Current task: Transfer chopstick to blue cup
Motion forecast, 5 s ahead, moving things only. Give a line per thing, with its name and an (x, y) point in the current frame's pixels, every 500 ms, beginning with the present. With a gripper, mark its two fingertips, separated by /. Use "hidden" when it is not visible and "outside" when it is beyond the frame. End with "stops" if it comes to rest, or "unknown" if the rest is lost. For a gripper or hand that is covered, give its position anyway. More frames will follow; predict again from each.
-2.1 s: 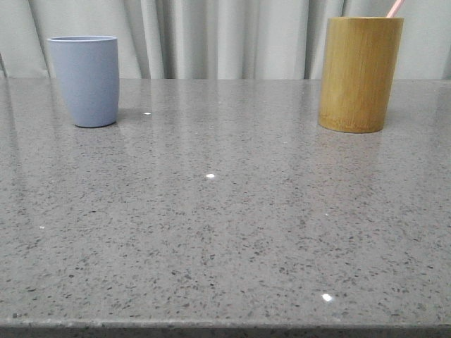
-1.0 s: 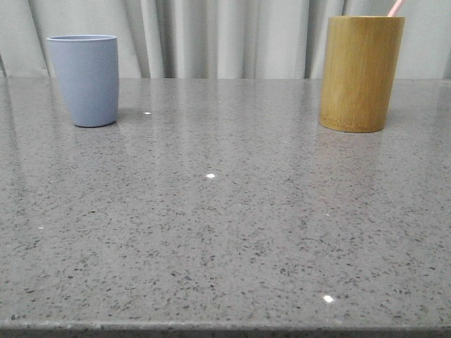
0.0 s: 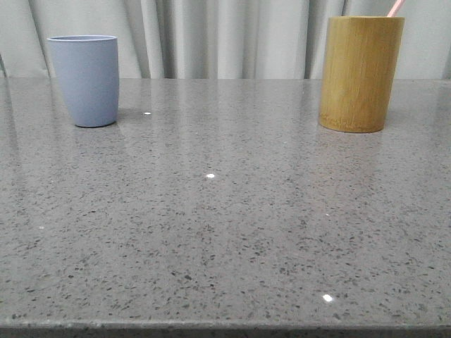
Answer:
blue cup: (87, 80) (87, 80) (87, 80) (87, 80) (87, 80) (86, 80) (93, 71) (153, 38) (219, 68) (234, 81) (238, 89)
black gripper: outside outside outside outside outside (30, 52)/(78, 41) (44, 58)/(58, 54) outside (200, 43)/(214, 41) (203, 52)/(217, 50) (206, 64)/(222, 60)

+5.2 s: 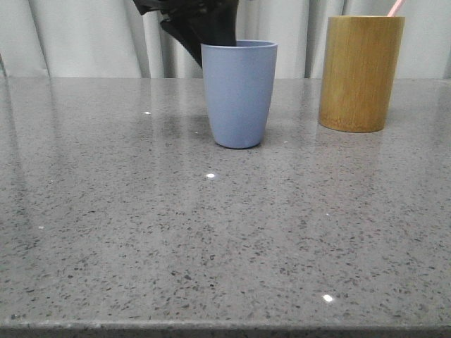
pink chopstick: (380, 35) (380, 35) (380, 35) (380, 35) (380, 35) (380, 35) (380, 35) (380, 35) (379, 34) (378, 34) (383, 14)

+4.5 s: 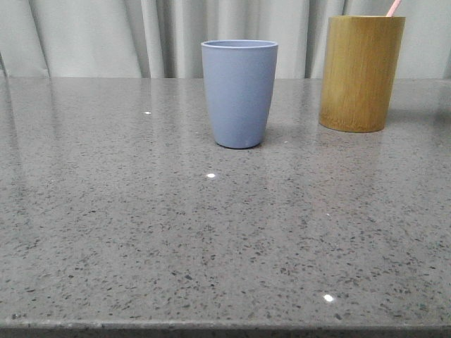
pink chopstick: (378, 34) (383, 14) hidden (256, 9) (261, 19) (268, 34) (272, 43) stops

